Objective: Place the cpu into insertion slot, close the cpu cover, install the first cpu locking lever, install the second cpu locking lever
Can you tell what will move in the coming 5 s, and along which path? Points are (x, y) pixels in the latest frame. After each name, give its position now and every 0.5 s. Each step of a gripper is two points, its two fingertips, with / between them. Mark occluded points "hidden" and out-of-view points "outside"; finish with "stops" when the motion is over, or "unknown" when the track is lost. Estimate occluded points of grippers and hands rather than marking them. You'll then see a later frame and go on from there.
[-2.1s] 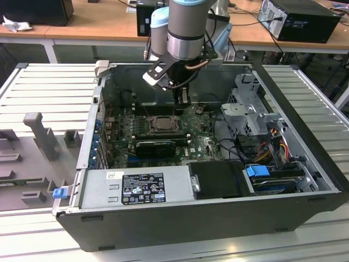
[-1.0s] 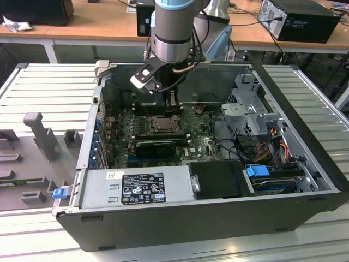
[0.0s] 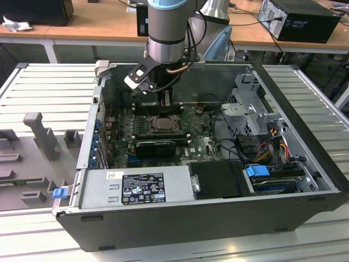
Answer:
gripper: (163, 117)/(163, 117) (161, 117)/(161, 117) (161, 113)/(161, 113) (162, 107)/(162, 107) (162, 103)/(162, 103) (162, 99)/(162, 99) stops

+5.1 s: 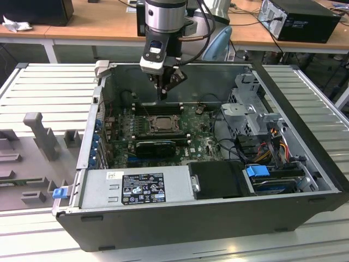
gripper: (162, 100)/(162, 99) (162, 100)/(162, 99) (162, 100)/(162, 100) (162, 100)/(162, 100) (162, 100)/(161, 100) (162, 100)/(161, 100) (162, 100)/(161, 100) (162, 100)/(161, 100) (158, 100)/(158, 100) (153, 103)/(153, 103) (146, 105)/(145, 105)

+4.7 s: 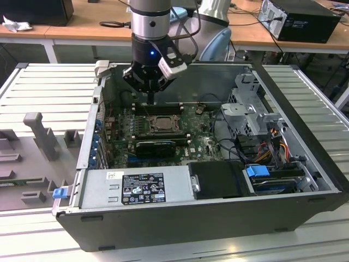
first metal cpu locking lever: (144, 109) (144, 109) (144, 109) (144, 109) (144, 108) (145, 108) (145, 108) (148, 108) (151, 107) (161, 111) (161, 111)
gripper: (151, 104)/(151, 104) (143, 105)/(142, 105) (136, 108)/(136, 108) (135, 107)/(135, 107) (135, 105)/(135, 105) (135, 104)/(135, 104) (136, 103)/(136, 103) (142, 103)/(142, 103) (146, 103)/(146, 103) (155, 103)/(155, 103) (159, 103)/(159, 103)

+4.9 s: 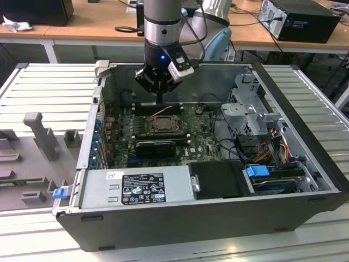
gripper: (159, 103)/(159, 103) (161, 103)/(161, 103) (162, 105)/(161, 105) (162, 106)/(162, 106) (163, 107)/(162, 107) (165, 107)/(165, 107) (167, 108)/(166, 108) (168, 110)/(168, 110) (168, 111)/(168, 111) (169, 113)/(168, 113) (169, 115)/(168, 115)

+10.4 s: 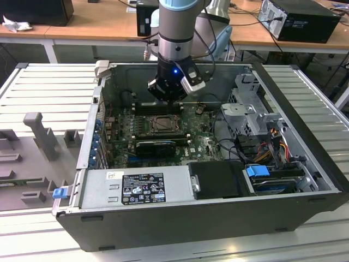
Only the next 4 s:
gripper: (170, 110)/(169, 110) (170, 112)/(170, 112) (170, 114)/(170, 114) (170, 113)/(170, 113) (170, 115)/(170, 115) (171, 119)/(171, 119) stops

